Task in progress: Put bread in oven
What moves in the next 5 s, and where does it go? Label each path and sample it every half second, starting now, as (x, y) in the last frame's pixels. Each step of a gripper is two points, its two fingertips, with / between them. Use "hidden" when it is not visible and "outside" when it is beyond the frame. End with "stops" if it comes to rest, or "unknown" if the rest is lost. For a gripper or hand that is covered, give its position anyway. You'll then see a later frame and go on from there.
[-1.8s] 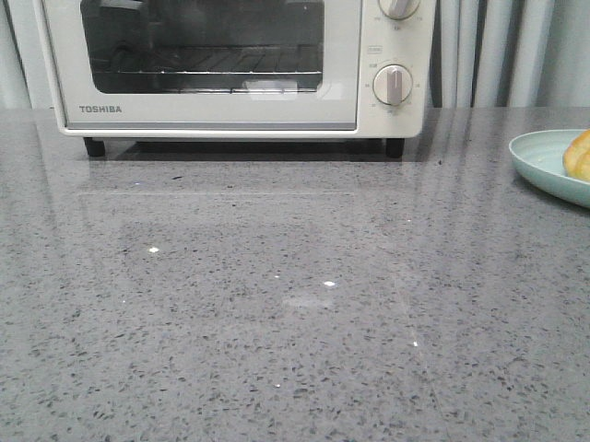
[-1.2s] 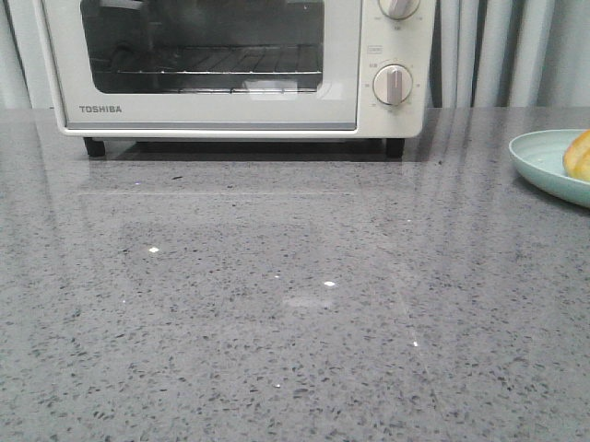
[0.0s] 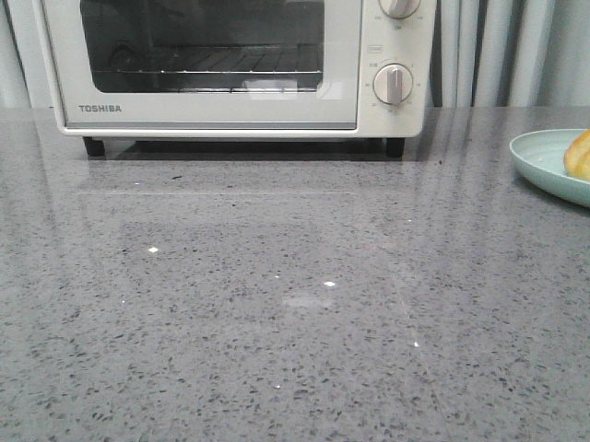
toaster oven door: (203, 61) (203, 61) (203, 61) (203, 61) (203, 61) (201, 62) (195, 103) (188, 164) stops

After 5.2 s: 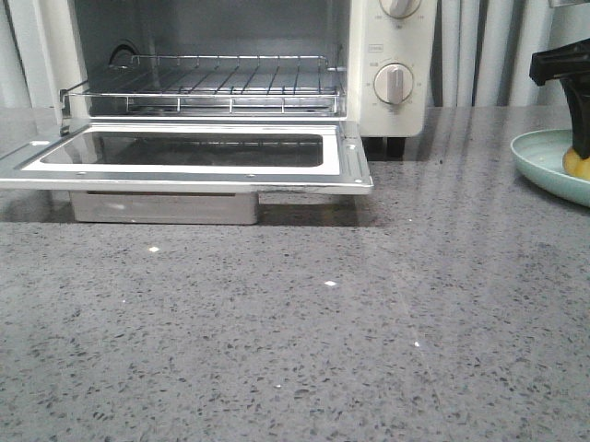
golden striped bread roll: (581, 160) (585, 140) (562, 20) (436, 12) (259, 9) (235, 27) (232, 38) (230, 47) (239, 64) stops
right gripper: (584, 158)/(588, 155) (588, 136)/(588, 133) outside outside outside (212, 8)/(208, 16) (213, 22)/(205, 29) (213, 35)/(203, 39) (239, 4)/(189, 51) (221, 0)/(161, 30) outside

